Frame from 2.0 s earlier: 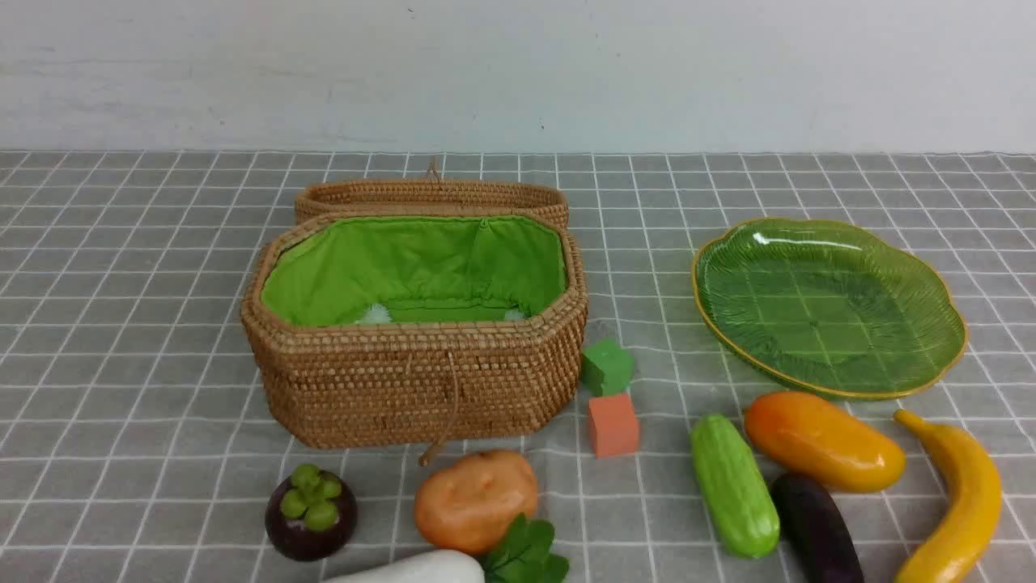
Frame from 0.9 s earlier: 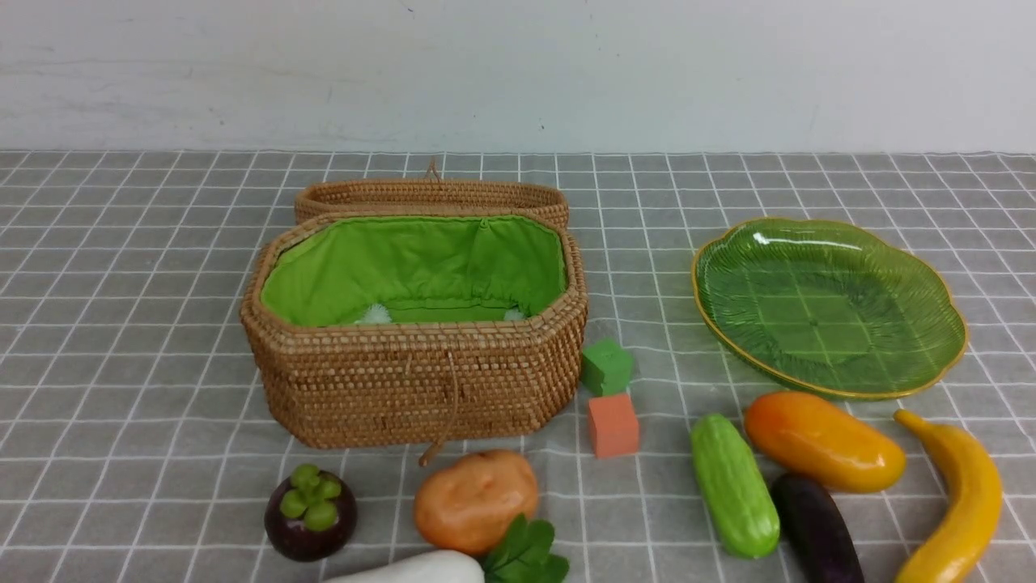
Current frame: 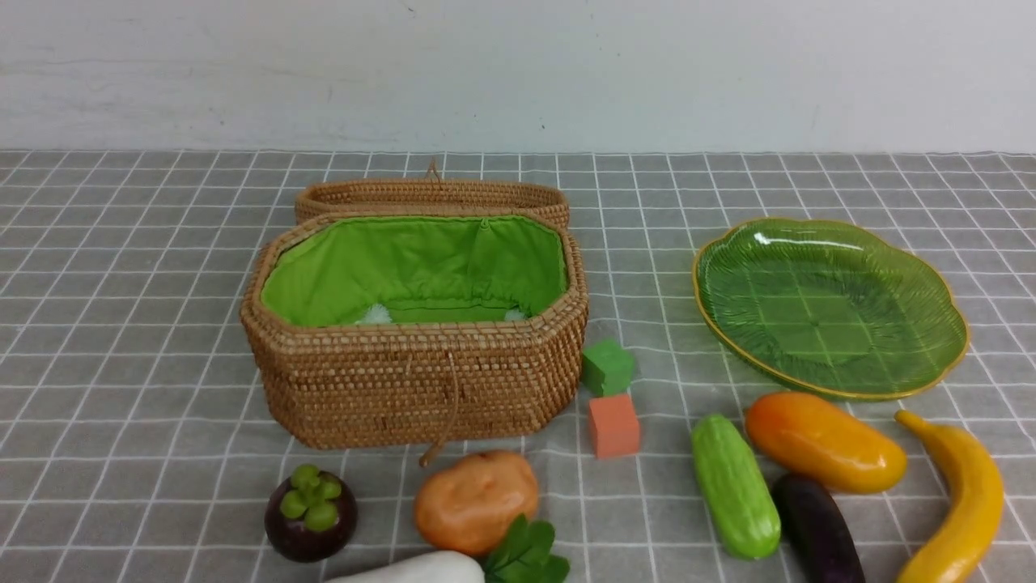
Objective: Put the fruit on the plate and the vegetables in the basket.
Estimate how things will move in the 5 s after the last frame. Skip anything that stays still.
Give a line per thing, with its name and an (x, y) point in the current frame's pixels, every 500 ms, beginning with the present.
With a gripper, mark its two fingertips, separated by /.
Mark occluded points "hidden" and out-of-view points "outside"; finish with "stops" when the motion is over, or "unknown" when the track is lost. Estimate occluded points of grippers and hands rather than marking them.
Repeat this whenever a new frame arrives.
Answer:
white radish with leaves: (434, 572) (434, 572) (434, 572) (434, 572) (420, 432) (407, 292) (393, 152) (400, 264) (442, 303) stops
robot's left gripper: outside outside (223, 466)/(264, 472) (379, 522)/outside outside (411, 414)/(459, 482) (375, 146)/(437, 174) (364, 208)/(437, 236) (207, 260)/(296, 291) (261, 491)/(340, 516) (268, 512)/(337, 539)

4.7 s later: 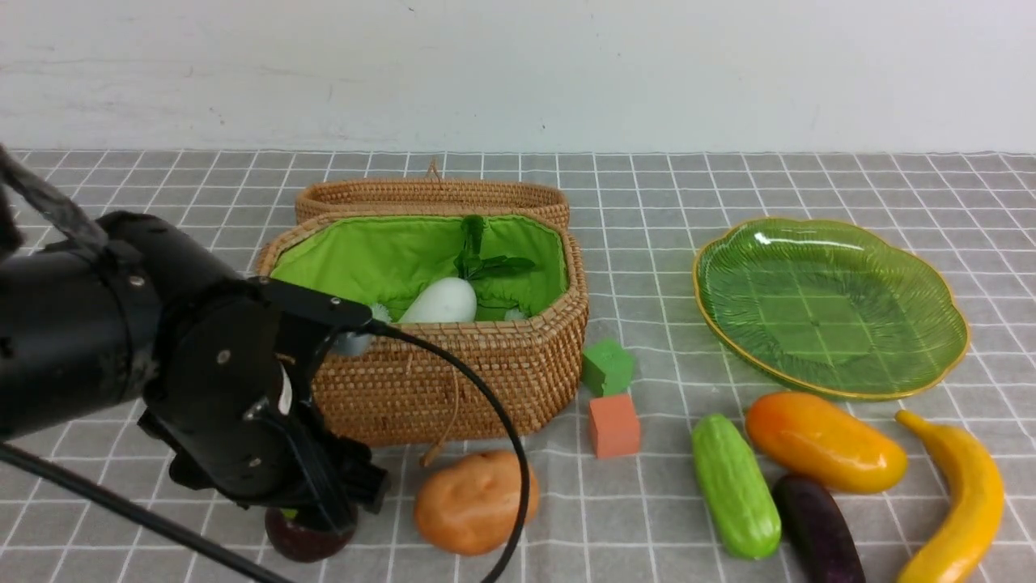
dark purple mangosteen: (311, 515) (325, 494) (332, 484) (327, 490) (324, 476) (348, 386) (482, 277) (710, 236) (779, 304) (769, 316) (762, 325)
robot's left gripper: (261, 488)/(337, 513) (282, 523)/(340, 547) (265, 539)/(302, 556) (281, 447)/(374, 470) (287, 477)/(361, 490) (208, 455)/(295, 471) (421, 207)/(501, 217) (735, 212)/(806, 230) (749, 301)/(815, 315) (745, 300)/(811, 312) (732, 299)/(811, 315)

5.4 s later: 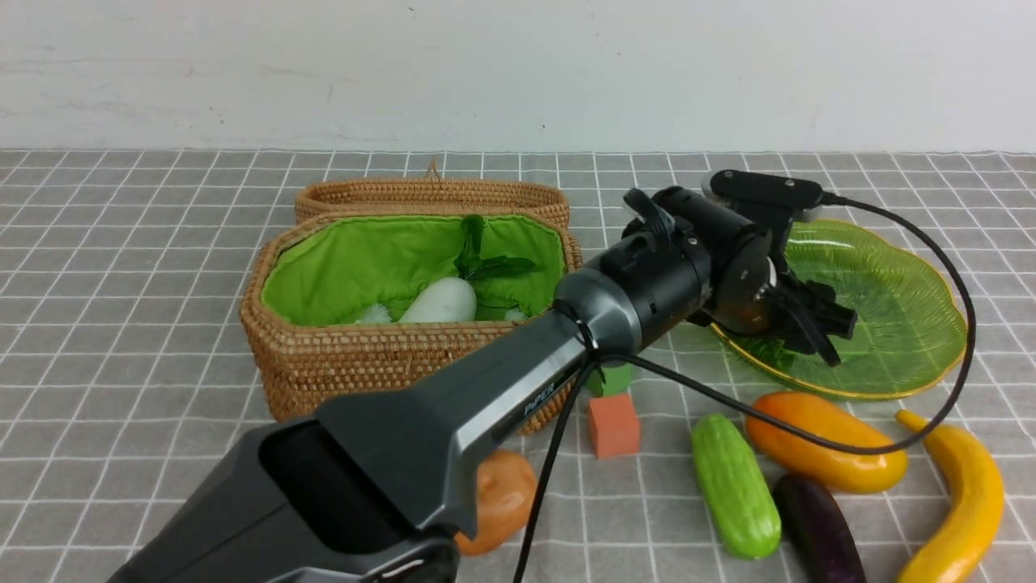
brown potato: (476, 502) (476, 502) (476, 502) (475, 505) (474, 467) (453, 371) (399, 291) (360, 303) (353, 309) stops
robot's left gripper: (748, 314)/(814, 330) (636, 106)/(713, 123) (458, 392)/(520, 440) (459, 460)/(517, 519) (445, 474)/(501, 531) (409, 212)/(486, 252) (357, 237)/(430, 260) (288, 278)/(370, 299) (125, 71)/(147, 71) outside outside

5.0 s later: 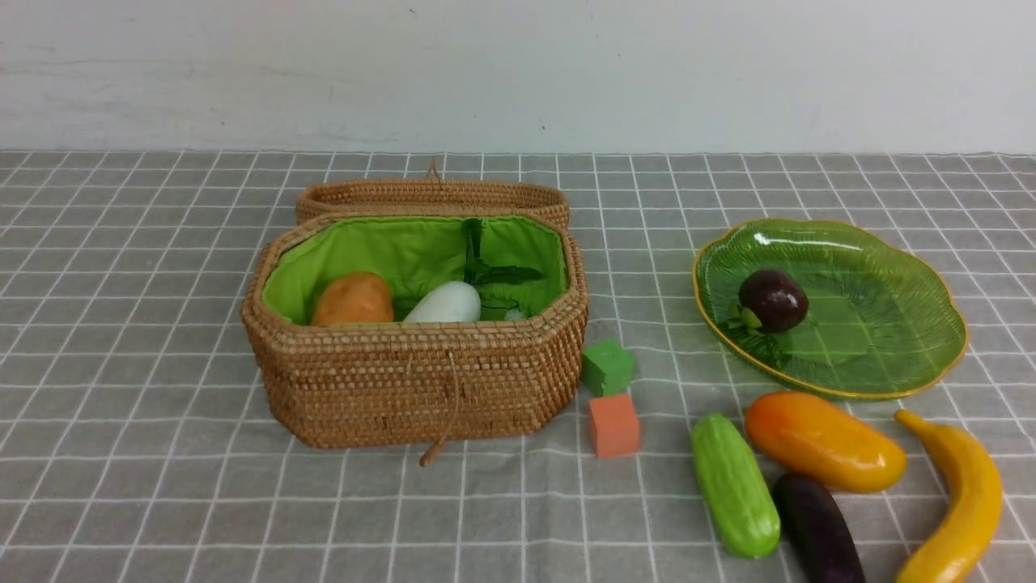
robot's right gripper: outside outside outside outside outside outside outside outside outside outside (974, 480)/outside

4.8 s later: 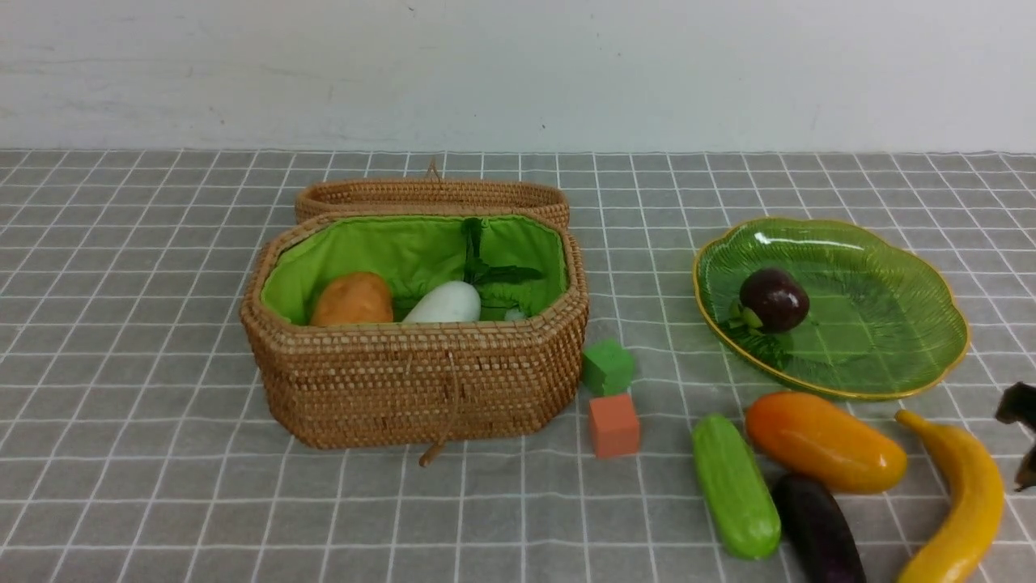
yellow banana: (965, 500) (958, 497) (1009, 406) (971, 303) (894, 287) (855, 314) hidden (855, 314) stops
green cucumber: (735, 486) (735, 486) (735, 486) (735, 486) (735, 486) (735, 486) (732, 487) (679, 350) (571, 251) (448, 238) (424, 292)
robot's right gripper: (1034, 472)/outside (936, 498)/(981, 523) (1017, 494)/outside (958, 219)/(1005, 219) (877, 292)/(945, 291) (807, 306)/(877, 313) (682, 491)/(744, 480) (662, 421)/(715, 414) (441, 108)/(489, 102) (410, 249)/(463, 228) (563, 376)/(611, 339)

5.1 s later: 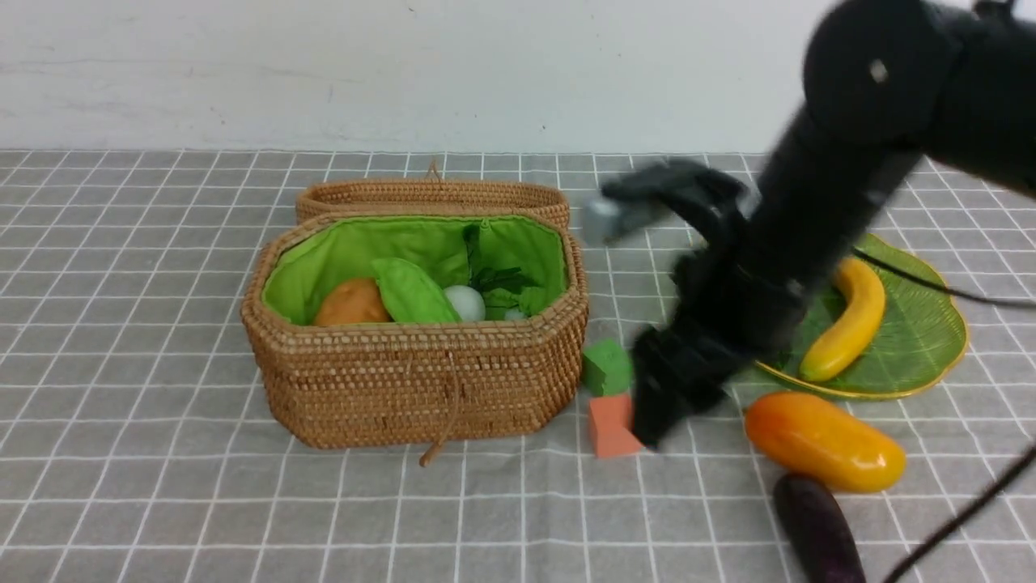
purple eggplant: (822, 538) (809, 538) (656, 504) (442, 136) (484, 282) stops
orange mango: (824, 442) (824, 442) (824, 442) (824, 442) (824, 442) (824, 442) (821, 445) (814, 394) (897, 351) (920, 337) (903, 343)
robot's right gripper: (633, 428)/(684, 386) outside/(849, 580) (653, 575)/(693, 566) (420, 175)/(456, 158) (522, 243)/(585, 214) (786, 384)/(839, 354) (780, 460)/(838, 417) (786, 419)/(836, 384) (929, 258)/(999, 279) (883, 304)/(955, 340) (994, 177)/outside

